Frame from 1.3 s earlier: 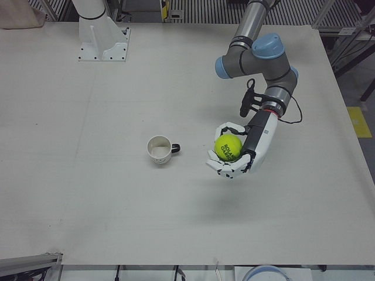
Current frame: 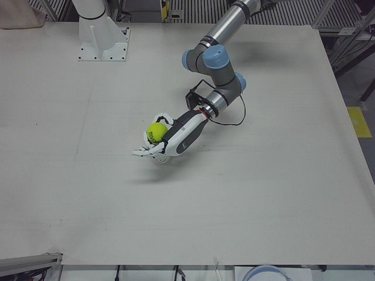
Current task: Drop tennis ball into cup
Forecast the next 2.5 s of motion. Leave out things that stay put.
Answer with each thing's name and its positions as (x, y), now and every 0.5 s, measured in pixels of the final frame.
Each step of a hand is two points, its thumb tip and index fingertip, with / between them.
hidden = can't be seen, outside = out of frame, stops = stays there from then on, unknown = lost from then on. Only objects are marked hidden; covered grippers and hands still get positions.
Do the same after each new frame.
yellow tennis ball: (157, 133) (159, 134) (160, 135) (158, 137) (159, 143) (161, 150)
white robot hand: (153, 125)/(145, 133) (153, 127)/(142, 141) (152, 128)/(141, 146) (151, 130)/(141, 147) (156, 135)/(145, 152) (162, 142)/(150, 158)

